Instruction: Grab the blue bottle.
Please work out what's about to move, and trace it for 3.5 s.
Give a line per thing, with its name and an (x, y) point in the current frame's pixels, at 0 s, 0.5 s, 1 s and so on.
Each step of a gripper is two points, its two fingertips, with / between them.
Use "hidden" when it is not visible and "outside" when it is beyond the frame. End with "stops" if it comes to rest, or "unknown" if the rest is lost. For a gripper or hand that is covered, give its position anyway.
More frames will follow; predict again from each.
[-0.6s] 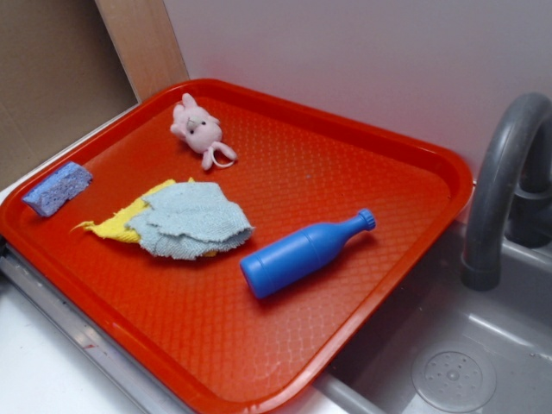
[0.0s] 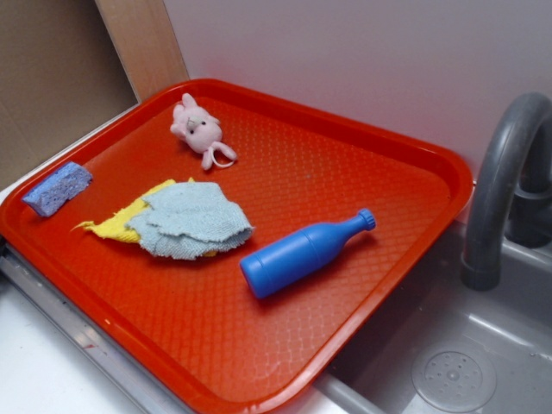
blue plastic bottle: (304, 254) (304, 254) (304, 254) (304, 254) (304, 254) (320, 264) (258, 199) (142, 54)
robot's right gripper: outside (8, 34)/(39, 46) (162, 93)/(197, 115) (231, 176)/(270, 213) (268, 251)/(304, 297) (296, 275)/(325, 315) (246, 226)/(277, 257) (130, 72)/(159, 80)

